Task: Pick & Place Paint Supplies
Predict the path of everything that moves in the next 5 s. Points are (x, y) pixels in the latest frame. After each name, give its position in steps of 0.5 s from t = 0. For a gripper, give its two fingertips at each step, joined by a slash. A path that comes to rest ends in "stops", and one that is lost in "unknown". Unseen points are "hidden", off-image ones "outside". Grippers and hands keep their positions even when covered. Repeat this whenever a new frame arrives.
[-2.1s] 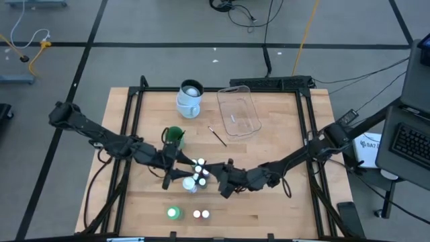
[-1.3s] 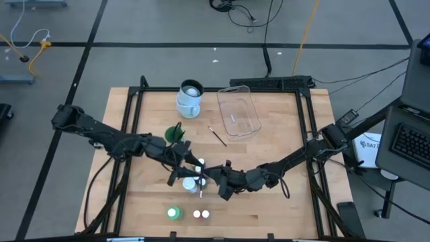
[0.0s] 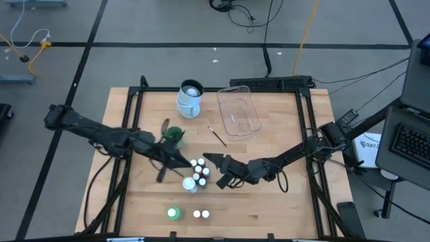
dark-handled paintbrush: (173, 171) (165, 177) (165, 178) (165, 179) (165, 179) (165, 180) (165, 179) (161, 172) (163, 164) (168, 153) (174, 141)
robot's left gripper: (192, 165)/(192, 165) (171, 161)/(171, 161) (159, 168)/(159, 168) (155, 177)/(155, 179) (160, 174)/(159, 180) (162, 176)/(160, 183) (162, 180)/(161, 180) (157, 172)/(157, 172) (161, 166)/(161, 166) (164, 135)/(164, 135) (172, 132)/(172, 132)
robot's right gripper: (204, 153)/(204, 153) (218, 158)/(218, 158) (241, 156)/(241, 156) (242, 154)/(242, 153) (242, 156)/(242, 151) stops

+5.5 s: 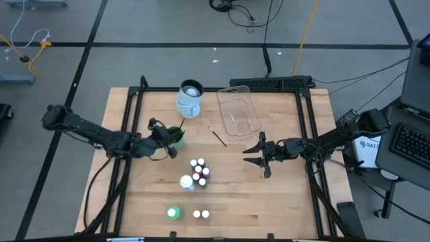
robot's left gripper: (181, 129)/(181, 129) (181, 131)/(181, 131) (181, 133)/(181, 134) (180, 133)/(181, 135) (177, 132)/(179, 137) (154, 122)/(154, 123) (161, 130)/(161, 130) (168, 142)/(168, 142) (166, 138)/(166, 138) stops
robot's right gripper: (243, 158)/(242, 152) (243, 158)/(242, 152) (243, 158)/(242, 152) (243, 158)/(242, 152) (243, 158)/(242, 152) (242, 157)/(242, 151) (241, 151)/(241, 145) (241, 152)/(241, 146) (229, 150)/(229, 150) (212, 142)/(212, 142) (211, 135)/(211, 134)

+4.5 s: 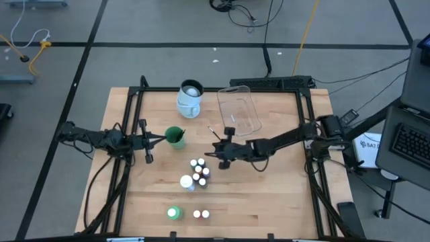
robot's right gripper: (212, 142)/(212, 142) (211, 135)/(211, 134) (213, 136)/(214, 132) (221, 129)/(222, 125) (215, 140)/(217, 134) (215, 138)/(217, 132) (217, 139)/(219, 132) (209, 138)/(210, 131) (212, 138)/(213, 131) (213, 141)/(214, 134) (216, 143)/(215, 136)

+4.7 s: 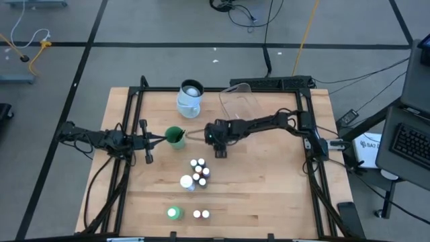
thin black paintbrush: hidden hidden hidden hidden (219, 140) (216, 152) (217, 160) (218, 169) (219, 165) (225, 166) (232, 173)
robot's right gripper: (214, 145)/(214, 138) (215, 141)/(214, 134) (218, 145)/(213, 140) (220, 141)/(217, 139) (219, 146)/(218, 146) (226, 161)/(226, 161) (235, 170)/(235, 169) (233, 166)/(233, 166) (233, 163)/(233, 163) (237, 165)/(237, 165) (249, 173)/(249, 173)

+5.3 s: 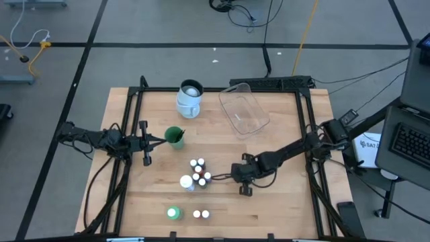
thin black paintbrush: (235, 175) (241, 175) (243, 175) (245, 176) stops
robot's right gripper: (251, 176)/(251, 175) (248, 177)/(248, 175) (246, 182)/(246, 175) (256, 182)/(257, 175) (259, 181)/(260, 174) (266, 178)/(266, 175) (263, 176)/(263, 176) (257, 175)/(257, 174) (258, 177)/(258, 176) (259, 181)/(260, 176) (264, 181)/(265, 178)

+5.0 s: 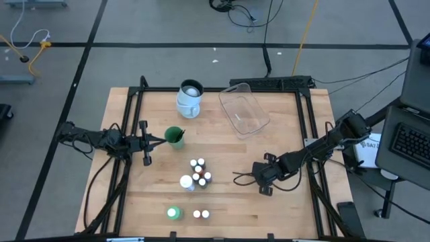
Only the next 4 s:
thin black paintbrush: (247, 175) (247, 175) (247, 175) (247, 175) (247, 174) (247, 167) (239, 164) (230, 158) (228, 152)
robot's right gripper: (264, 181)/(265, 178) (270, 182)/(271, 178) (270, 182)/(270, 179) (268, 180)/(269, 177) (268, 178)/(268, 178) (261, 169)/(261, 169) (248, 169)/(248, 169) (231, 156)/(231, 156) (223, 153)/(223, 153)

